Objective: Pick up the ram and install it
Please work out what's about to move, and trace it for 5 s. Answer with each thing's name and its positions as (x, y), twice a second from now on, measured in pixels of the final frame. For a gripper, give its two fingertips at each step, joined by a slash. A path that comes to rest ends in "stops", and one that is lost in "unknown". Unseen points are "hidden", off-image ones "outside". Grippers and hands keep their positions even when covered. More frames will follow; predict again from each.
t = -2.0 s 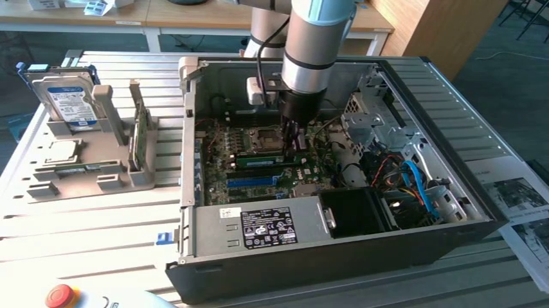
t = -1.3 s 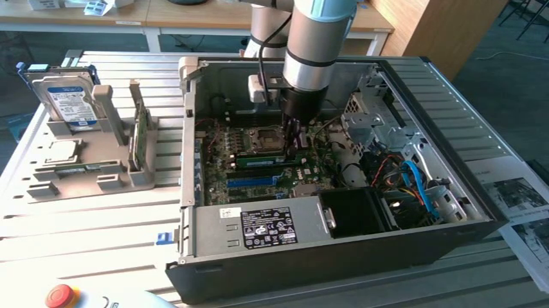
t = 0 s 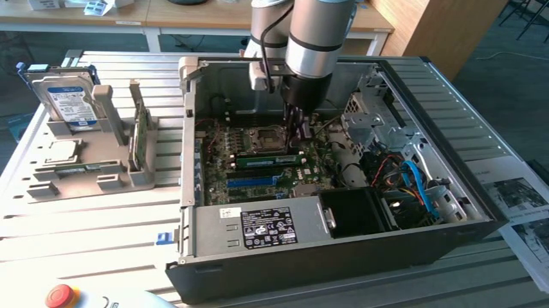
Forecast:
gripper: (289, 147)/(290, 153) (290, 143)/(291, 149) (290, 140)/(292, 146) (291, 138)/(293, 143) (292, 136)/(293, 141) (293, 131)/(294, 137) (294, 127)/(296, 132) (295, 122)/(297, 128) stops

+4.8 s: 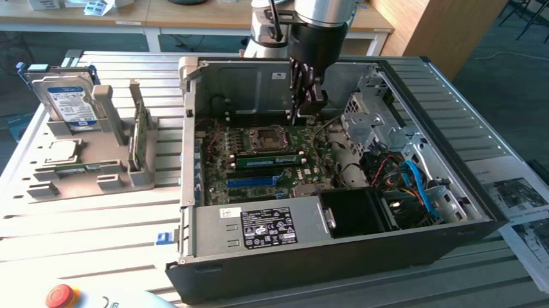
gripper: (295, 120)/(297, 125) (296, 120)/(297, 125) (296, 122)/(296, 122) (296, 122)/(296, 122) (299, 122)/(299, 122) (304, 122)/(304, 123) (310, 123)/(310, 123) (311, 123)/(311, 123) (311, 123)/(311, 123) (310, 126)/(310, 126) (310, 128)/(310, 128)

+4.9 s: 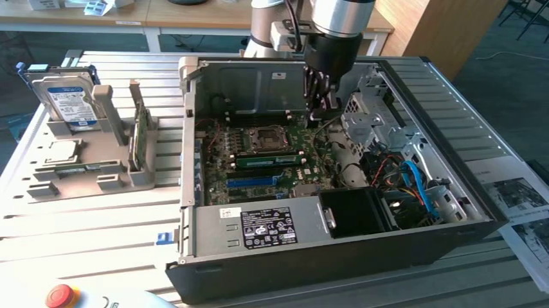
gripper: (310, 127)/(310, 127) (309, 129)/(309, 130) (308, 132)/(308, 132) (308, 134)/(308, 134) (307, 136)/(307, 136) (307, 138)/(307, 138) (305, 143)/(305, 143) (305, 144)/(305, 144) (305, 146)/(305, 146) stops

